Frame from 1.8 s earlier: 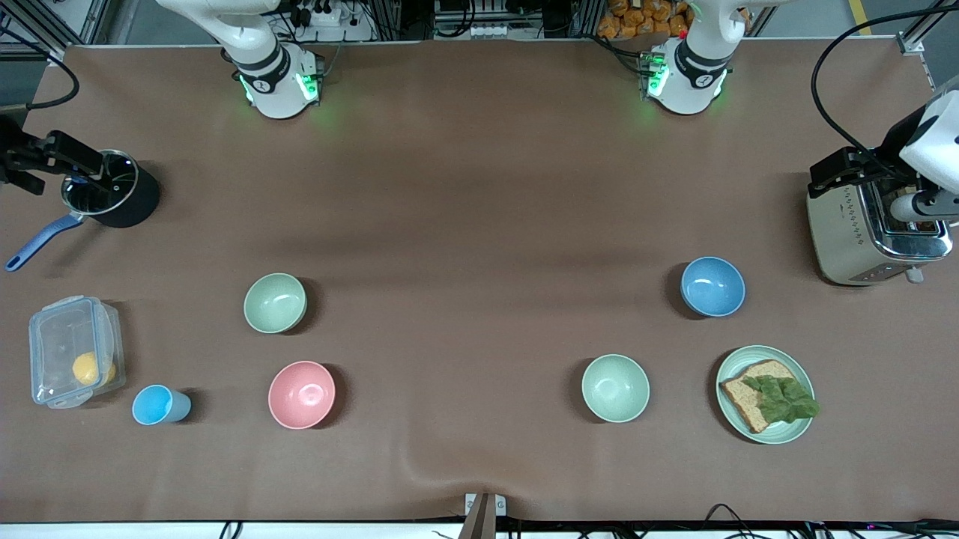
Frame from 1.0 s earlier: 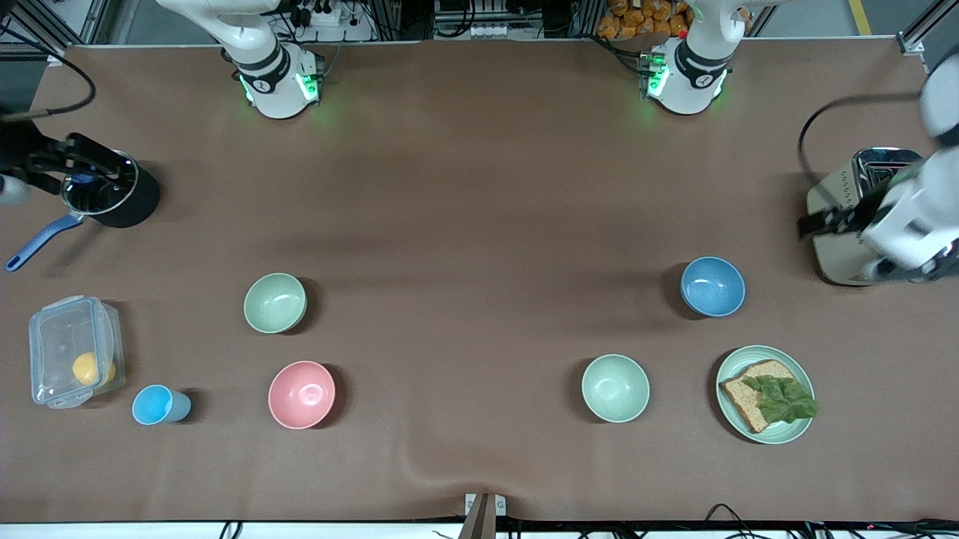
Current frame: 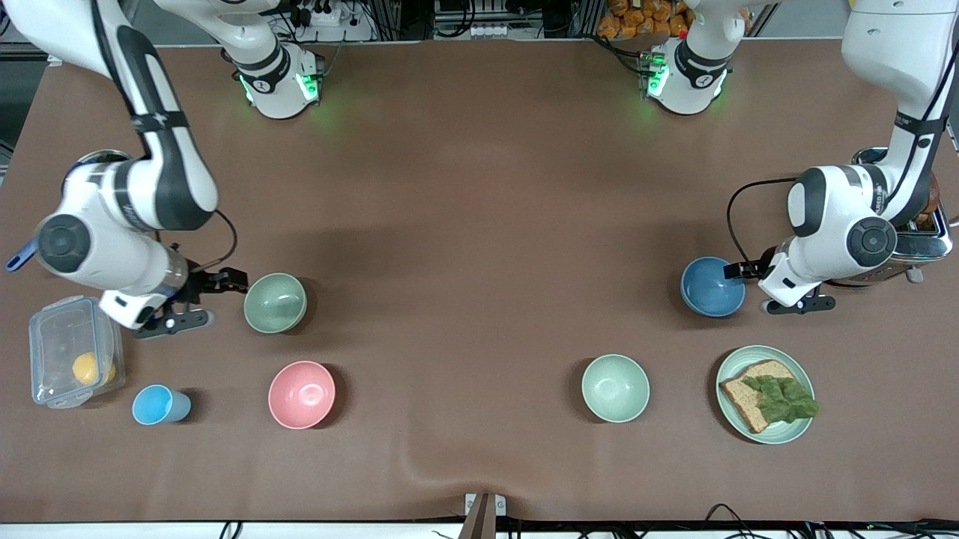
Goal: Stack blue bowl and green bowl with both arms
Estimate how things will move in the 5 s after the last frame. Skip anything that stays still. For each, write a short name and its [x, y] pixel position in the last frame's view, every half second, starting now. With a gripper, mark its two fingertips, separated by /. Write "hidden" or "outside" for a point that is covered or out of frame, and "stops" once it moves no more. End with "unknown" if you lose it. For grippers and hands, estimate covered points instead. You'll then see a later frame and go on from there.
green bowl: [274, 302] [274, 302] [274, 302] [279, 296] [300, 288] [368, 282] [438, 283] [460, 289] stops
blue bowl: [712, 286] [715, 279] [715, 276] [714, 281] [718, 285] [709, 285] [694, 284] [670, 283] [641, 283] [593, 279] [527, 271]
robot's left gripper: [730, 276]/[769, 272] [732, 276]/[754, 274] [739, 277]/[742, 277] [742, 280]/[744, 280] [749, 284]/[751, 284] [743, 287]/[745, 287] [726, 284]/[729, 284] [698, 281]/[701, 281] [677, 282]/[679, 282] [626, 278]/[628, 278] [548, 258]/[550, 257]
robot's right gripper: [201, 300]/[244, 290] [227, 299]/[266, 290] [237, 299]/[271, 292] [255, 298]/[259, 298] [264, 299]/[266, 299] [333, 289]/[336, 288] [415, 287]/[417, 287] [437, 287]/[439, 287] [425, 290]/[449, 294] [399, 286]/[424, 316] [400, 286]/[416, 322]

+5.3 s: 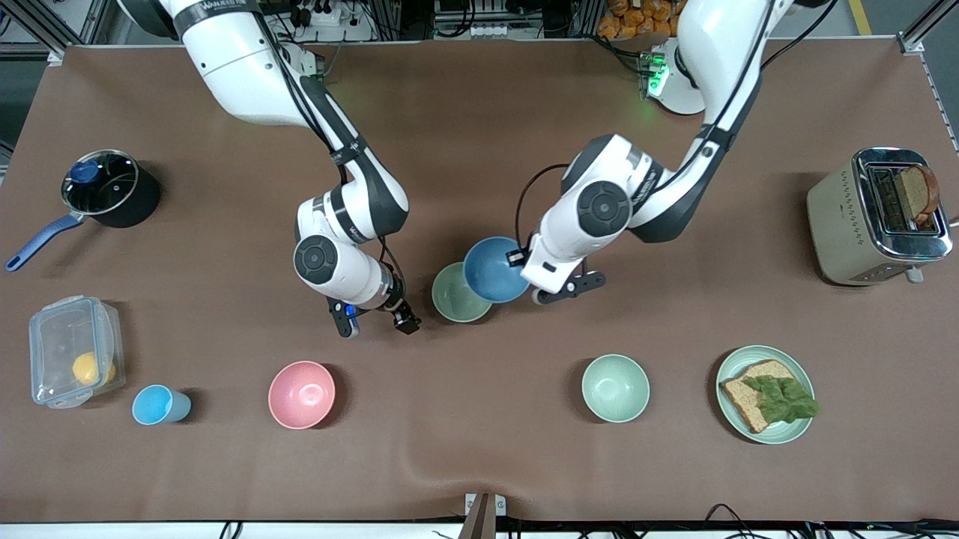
blue bowl: [498, 269] [466, 286] [462, 285] stops
robot's left gripper: [525, 262]/[527, 261] [495, 276]/[497, 276] [488, 275]/[490, 275] [490, 278]/[492, 277] [490, 283]/[492, 283] [485, 282]/[487, 281] [477, 285]/[495, 279] [531, 302]/[573, 285] [690, 268]/[740, 247] [744, 226]/[802, 214] [796, 194]/[861, 190]
robot's right gripper: [402, 287]/[417, 322] [404, 292]/[418, 326] [403, 294]/[417, 329] [403, 294]/[417, 329] [407, 295]/[421, 329] [413, 292]/[426, 327] [416, 292]/[429, 326] [422, 294]/[436, 329] [403, 296]/[425, 327] [320, 280]/[361, 298] [165, 244]/[217, 243]

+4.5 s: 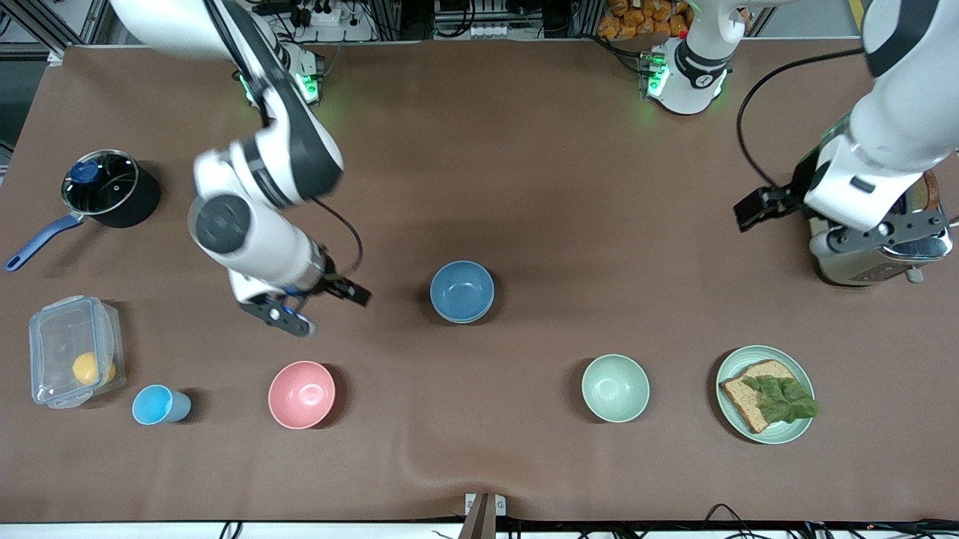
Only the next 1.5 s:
robot's left gripper: [743, 228]/[801, 215] [796, 195]/[860, 190] [801, 186]/[866, 181] [806, 186]/[871, 182]
robot's right gripper: [323, 282]/[363, 301] [169, 245]/[221, 244] [82, 210]/[141, 205] [66, 206]/[127, 202]

